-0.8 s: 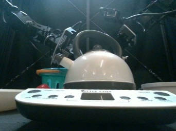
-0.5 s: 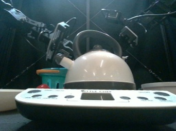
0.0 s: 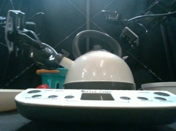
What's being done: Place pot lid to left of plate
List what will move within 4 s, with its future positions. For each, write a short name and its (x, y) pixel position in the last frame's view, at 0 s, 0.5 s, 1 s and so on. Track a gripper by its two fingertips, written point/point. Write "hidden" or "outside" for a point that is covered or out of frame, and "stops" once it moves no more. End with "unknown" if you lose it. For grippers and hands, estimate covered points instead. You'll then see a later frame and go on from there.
dark pot lid with knob: (45, 56) (33, 68) (21, 80) (12, 90) (12, 89) (13, 88) hidden hidden hidden
left gripper: (47, 49)/(45, 53) (34, 59)/(31, 63) (20, 69)/(17, 73) (9, 76)/(6, 81) (13, 73)/(9, 79) (16, 70)/(12, 77) (26, 59)/(24, 68) (35, 48)/(36, 58) (45, 37)/(48, 48)

